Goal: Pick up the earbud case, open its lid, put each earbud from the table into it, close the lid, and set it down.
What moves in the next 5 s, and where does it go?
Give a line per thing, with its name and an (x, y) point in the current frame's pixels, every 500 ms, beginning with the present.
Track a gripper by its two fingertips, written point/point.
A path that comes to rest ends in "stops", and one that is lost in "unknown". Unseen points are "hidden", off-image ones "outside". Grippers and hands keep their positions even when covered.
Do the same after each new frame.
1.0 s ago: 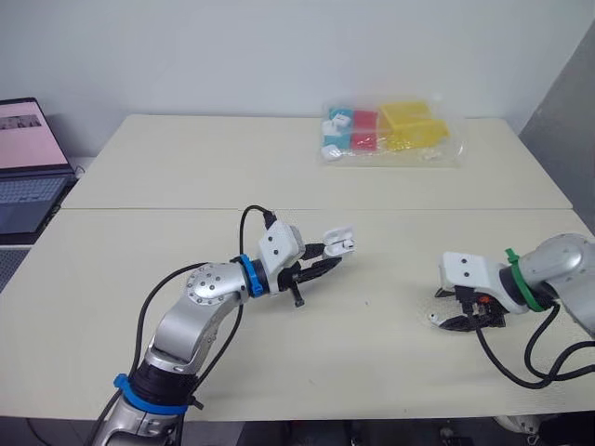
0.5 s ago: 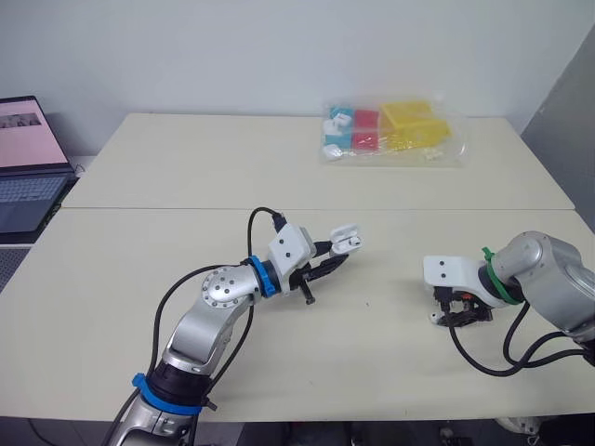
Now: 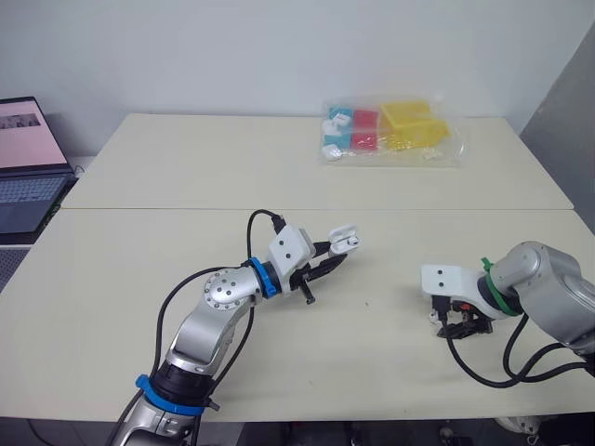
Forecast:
white earbud case: (344, 240) (343, 240) (342, 240) (345, 235) (346, 219) (346, 211) stops
white earbud: (434, 318) (430, 317) (429, 316) (401, 275) (358, 214) (336, 191) (336, 204) (336, 209) (335, 213) (335, 217) (336, 219)
left gripper: (339, 243)/(348, 255) (339, 243)/(347, 255) (338, 243)/(347, 255) (341, 239)/(349, 250) (344, 222)/(352, 233) (344, 215)/(352, 225) (342, 217)/(348, 228) stops
right gripper: (434, 307)/(438, 334) (430, 308)/(432, 331) (428, 312)/(430, 321) (398, 270)/(398, 283) (355, 207)/(350, 222) (334, 186)/(328, 197) (335, 199)/(329, 209) (334, 203)/(327, 216) (334, 206)/(323, 220) (341, 211)/(323, 230) (346, 206)/(327, 228)

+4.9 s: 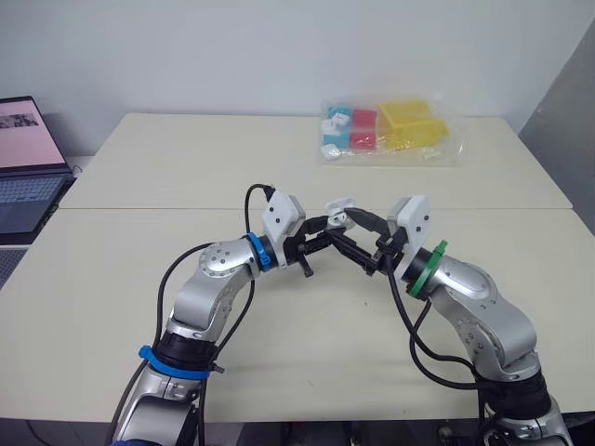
white earbud case: (341, 214) (343, 213) (345, 215) (347, 223) (350, 226) (351, 230) (353, 239) (368, 265) (368, 283) (356, 280) (351, 281)
white earbud: (336, 219) (337, 217) (340, 219) (342, 227) (344, 230) hidden hidden hidden hidden hidden hidden
white earbud: hidden (351, 213) (354, 215) (356, 223) (358, 226) hidden hidden hidden hidden hidden hidden
left gripper: (338, 219)/(344, 230) (339, 218)/(346, 230) (342, 221)/(349, 231) (344, 227)/(351, 238) (345, 229)/(353, 241) (346, 229)/(353, 240) (349, 238)/(356, 248) (365, 264)/(370, 272) (366, 282)/(371, 288) (354, 276)/(369, 289) (271, 247)/(289, 279)
right gripper: (343, 209)/(324, 231) (358, 194)/(337, 216) (371, 169)/(366, 176) (357, 178)/(356, 182) (344, 198)/(343, 202) (347, 211)/(347, 215) (355, 225)/(355, 229) (394, 262)/(393, 266) (407, 277)/(407, 282) (407, 273)/(406, 277) (416, 254)/(415, 268)

